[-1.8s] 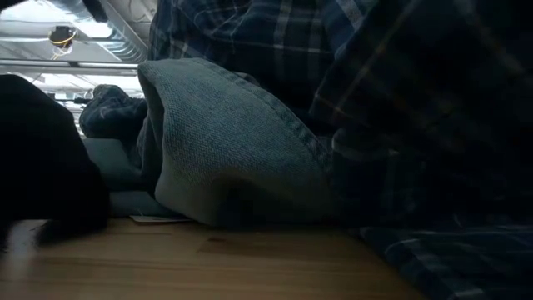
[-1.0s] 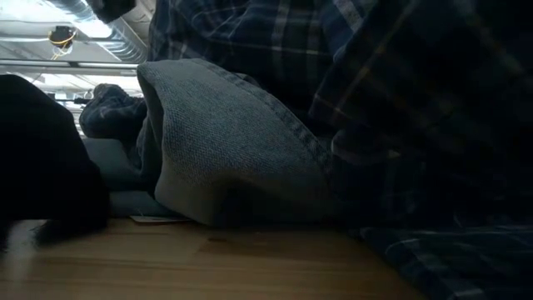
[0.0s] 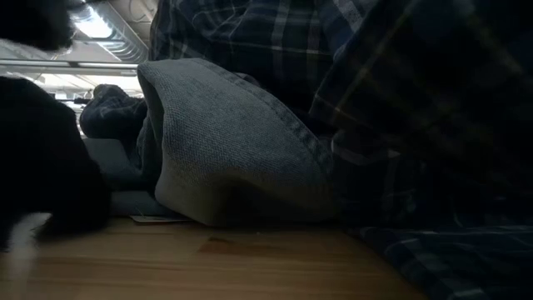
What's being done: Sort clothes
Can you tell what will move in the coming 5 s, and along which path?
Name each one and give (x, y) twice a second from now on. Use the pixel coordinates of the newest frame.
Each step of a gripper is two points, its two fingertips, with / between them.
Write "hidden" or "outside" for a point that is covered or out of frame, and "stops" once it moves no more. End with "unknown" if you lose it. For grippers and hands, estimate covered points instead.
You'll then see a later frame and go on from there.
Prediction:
black pants with tag: (43, 157) (41, 155) (40, 154) (40, 154) (40, 154) (41, 153) (44, 146) (48, 139) (47, 150) (45, 162) (45, 162)

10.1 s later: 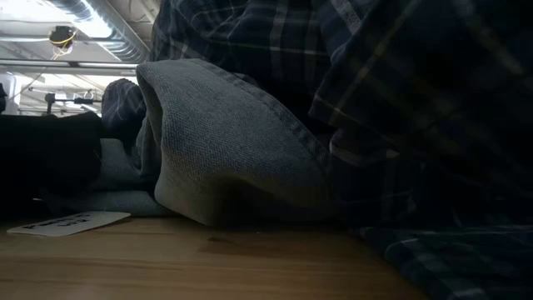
black robot gripper: outside outside outside (122, 67)/(128, 66) (99, 88)/(107, 86) (60, 123)/(72, 120) (22, 157)/(37, 153) (17, 129)/(30, 125) (57, 80)/(69, 75) (72, 78)/(84, 74) (55, 103)/(70, 99)

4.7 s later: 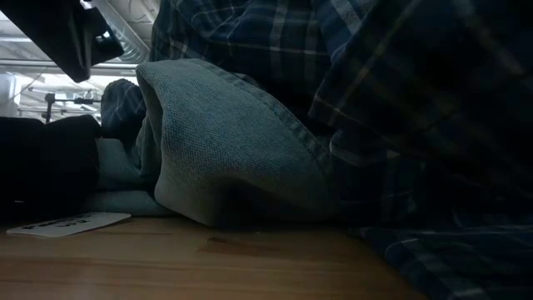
black pants with tag: (45, 167) (45, 167) (45, 167) (47, 178) (52, 178) (56, 168) (61, 148) (72, 92) (104, 50) (160, 26) (204, 12)
black robot gripper: (77, 83)/(89, 78) (41, 116)/(58, 113) (4, 150)/(27, 148) (4, 190)/(20, 187) (7, 192)/(20, 188) (22, 164)/(34, 161) (41, 125)/(52, 122) (65, 62)/(75, 60) outside outside outside

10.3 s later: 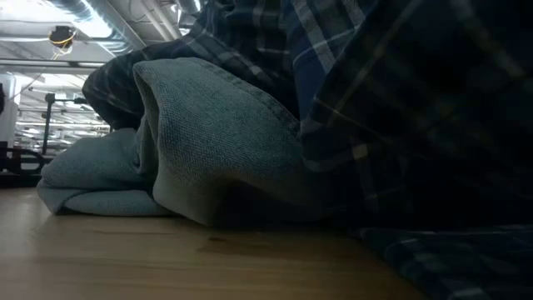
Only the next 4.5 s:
black robot gripper: outside outside outside (162, 48)/(180, 46) (85, 58)/(99, 56) (8, 68)/(17, 67) outside outside outside outside

